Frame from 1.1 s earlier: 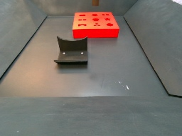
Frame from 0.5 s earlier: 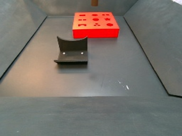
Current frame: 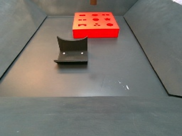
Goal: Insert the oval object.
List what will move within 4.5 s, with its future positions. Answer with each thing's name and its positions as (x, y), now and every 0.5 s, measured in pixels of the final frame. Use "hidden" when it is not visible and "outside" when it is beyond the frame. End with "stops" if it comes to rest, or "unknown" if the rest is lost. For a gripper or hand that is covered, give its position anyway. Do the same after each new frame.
brown oval peg: (94, 1) (93, 2) (93, 4) (93, 4) (94, 4) (96, 6) (95, 6) (95, 6) (95, 7) (95, 8)

